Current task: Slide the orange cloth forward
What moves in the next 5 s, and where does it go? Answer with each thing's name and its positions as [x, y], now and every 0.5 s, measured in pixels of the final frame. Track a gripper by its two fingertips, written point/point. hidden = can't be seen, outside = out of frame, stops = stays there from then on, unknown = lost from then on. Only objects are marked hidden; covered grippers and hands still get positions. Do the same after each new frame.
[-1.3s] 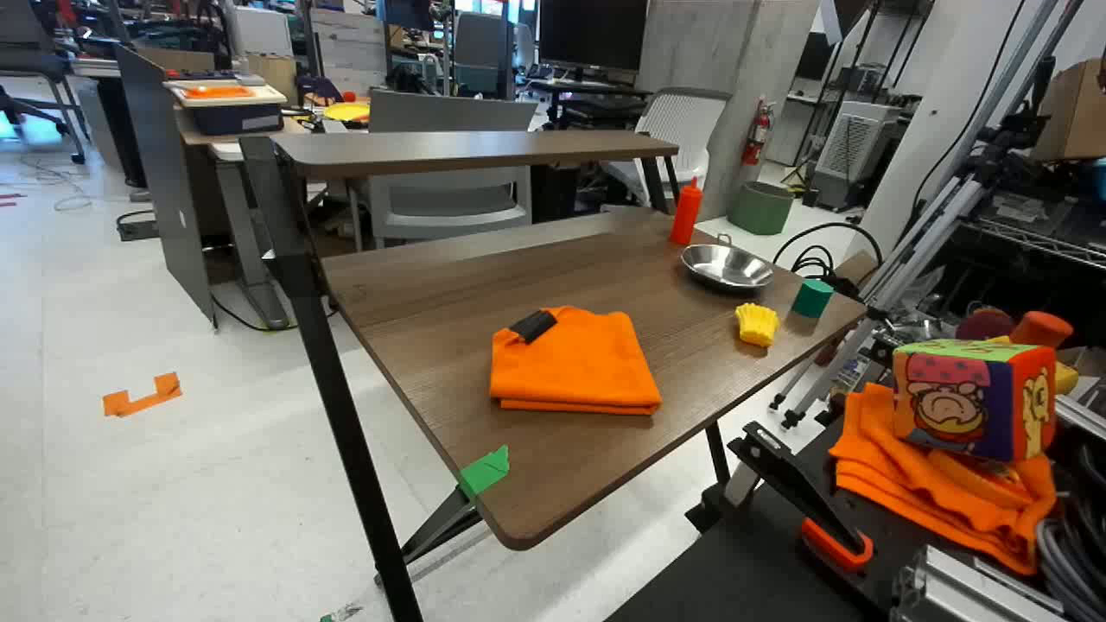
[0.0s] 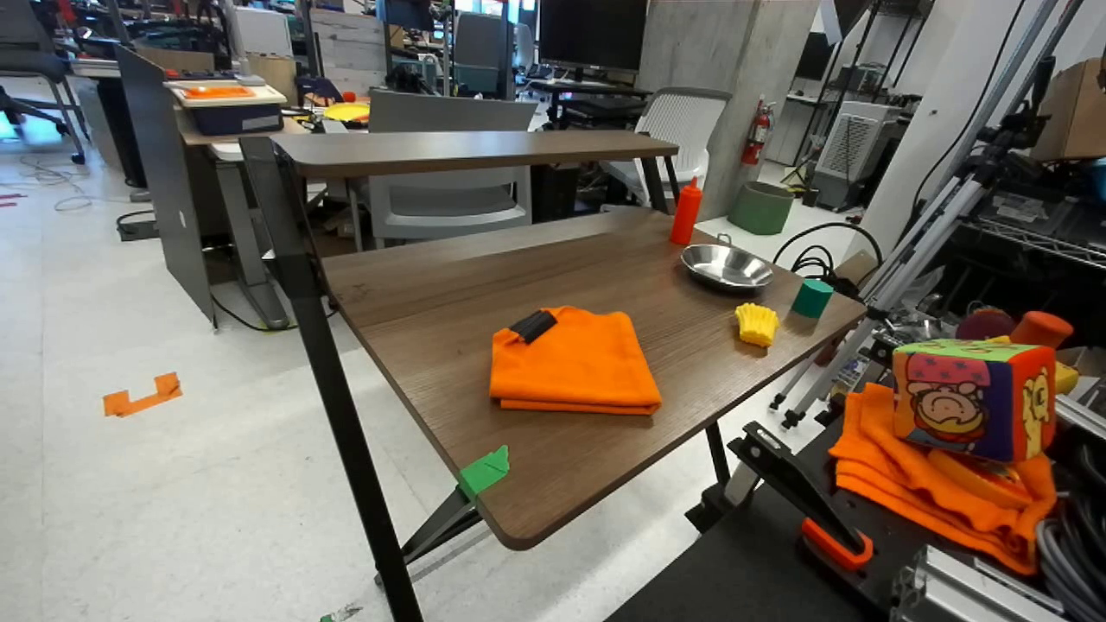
folded orange cloth: [574, 363] [574, 363] [574, 363] [574, 363] [574, 363] [574, 363] [572, 363] [559, 332] [558, 286] [545, 282] [534, 283]
gripper: outside [945, 5]/[889, 12] [793, 147]/[719, 166] [731, 233]/[656, 256] [694, 288]/[622, 314] [651, 323]/[580, 348] [617, 354]/[546, 383] [597, 337]/[528, 360] [591, 287]/[529, 302] [576, 278]/[515, 297] [595, 227]/[538, 256]

